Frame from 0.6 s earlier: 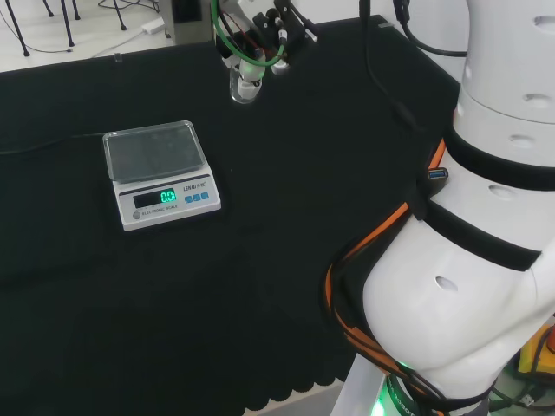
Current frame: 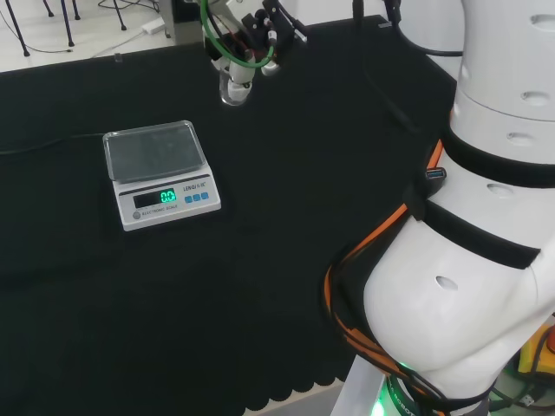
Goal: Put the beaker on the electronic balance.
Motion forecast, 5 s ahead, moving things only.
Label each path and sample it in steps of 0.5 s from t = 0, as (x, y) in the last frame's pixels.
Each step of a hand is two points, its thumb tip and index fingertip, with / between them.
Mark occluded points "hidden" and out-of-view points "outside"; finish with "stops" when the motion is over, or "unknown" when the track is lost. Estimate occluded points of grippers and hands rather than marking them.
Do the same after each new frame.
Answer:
clear glass beaker: (235, 82) (206, 95) (177, 107) (160, 118) (155, 129) (154, 137) (152, 141) (148, 139) (153, 138) (155, 135) (156, 134)
five-fingered robot hand: (238, 95)/(225, 70) (210, 109)/(196, 83) (182, 121)/(167, 95) (165, 132)/(149, 107) (160, 140)/(143, 117) (158, 149)/(142, 127) (156, 153)/(140, 132) (153, 151)/(137, 130) (156, 157)/(132, 133) (154, 164)/(116, 133) (159, 158)/(122, 124)

